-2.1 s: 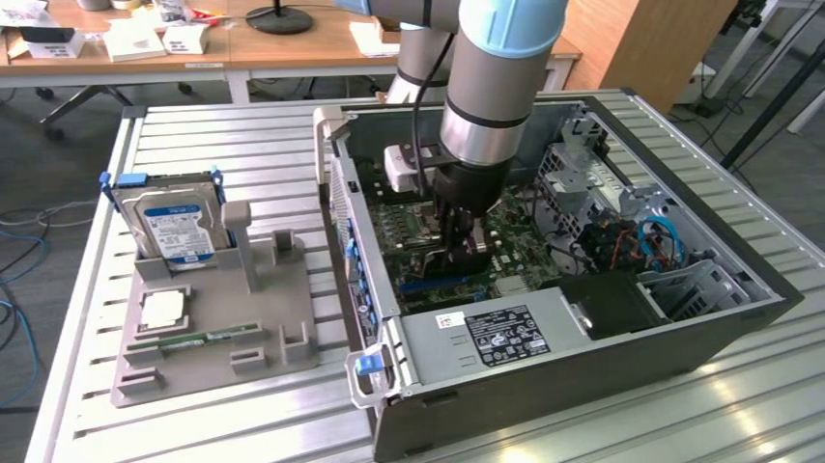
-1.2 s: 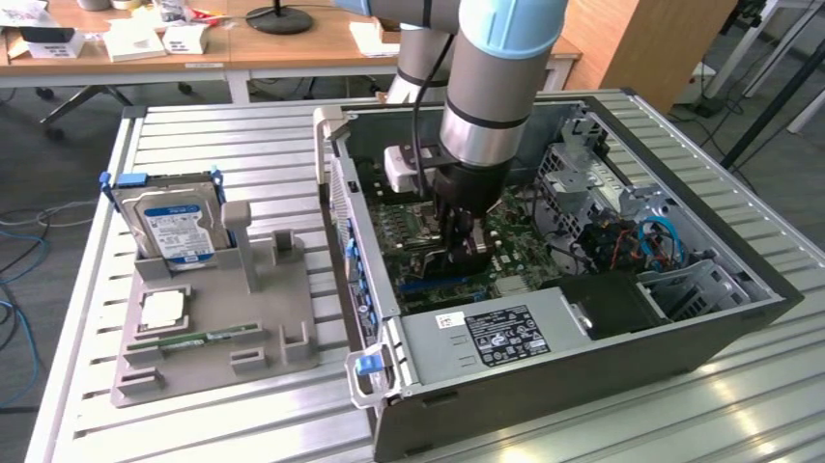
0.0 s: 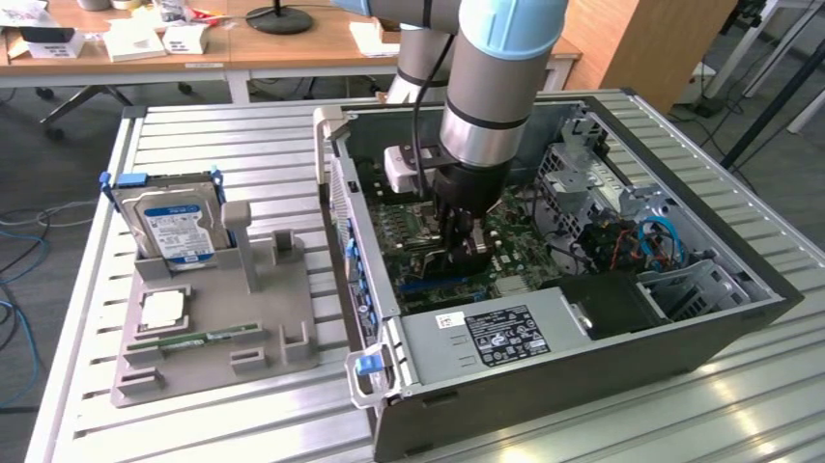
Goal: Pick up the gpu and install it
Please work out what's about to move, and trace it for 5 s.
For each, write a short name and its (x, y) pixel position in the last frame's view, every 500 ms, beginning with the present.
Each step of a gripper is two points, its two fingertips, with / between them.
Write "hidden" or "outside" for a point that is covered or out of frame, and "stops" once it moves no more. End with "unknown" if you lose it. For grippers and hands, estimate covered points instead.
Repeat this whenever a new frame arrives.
gripper: (446, 257)/(450, 267) (446, 257)/(450, 267) (446, 257)/(450, 267) (445, 254)/(451, 269) (445, 254)/(451, 269) (445, 254)/(451, 269) (445, 254)/(451, 268) (446, 250)/(452, 265) (447, 245)/(453, 260) (449, 239)/(455, 254) (451, 233)/(458, 248)

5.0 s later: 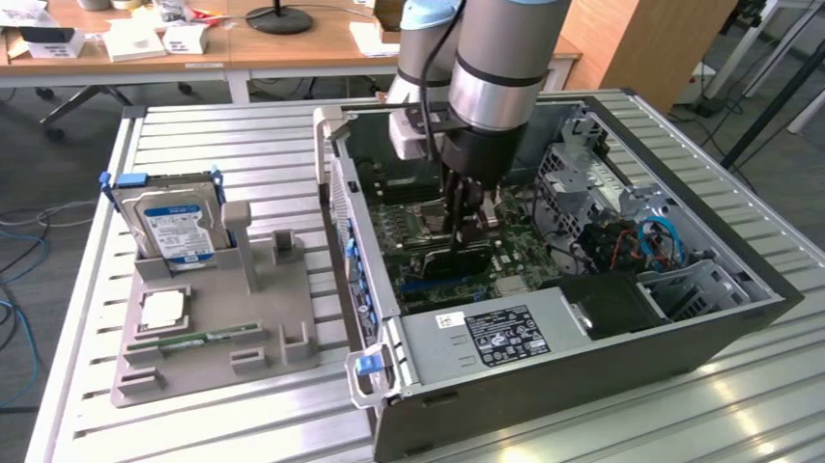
gripper: (451, 233)/(458, 248) (453, 226)/(460, 241) (455, 217)/(462, 232) (458, 208)/(465, 223) (461, 199)/(468, 213) (464, 189)/(471, 203) (465, 183)/(473, 198) (465, 183)/(473, 198) (465, 183)/(473, 198) (467, 187)/(471, 195) (469, 191)/(469, 191)

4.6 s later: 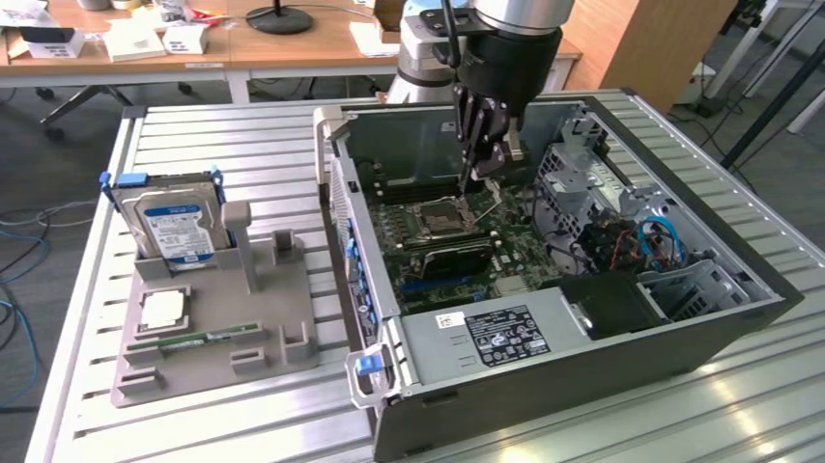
gripper: (467, 188)/(470, 194) (469, 191)/(469, 191) (468, 193)/(468, 193) (467, 199)/(467, 199) (465, 205)/(465, 205) (464, 211)/(464, 211) (462, 216)/(462, 217) (462, 217)/(462, 218) (461, 222)/(461, 223) (459, 228)/(459, 228) (457, 233)/(457, 233)

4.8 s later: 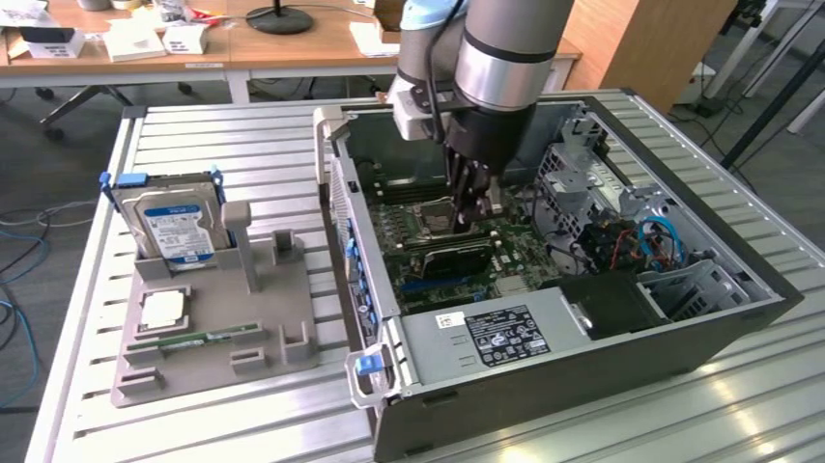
gripper: (458, 231)/(458, 231) (457, 235)/(457, 235) (454, 236)/(454, 236) (452, 237)/(452, 237) (450, 241)/(450, 241) stops

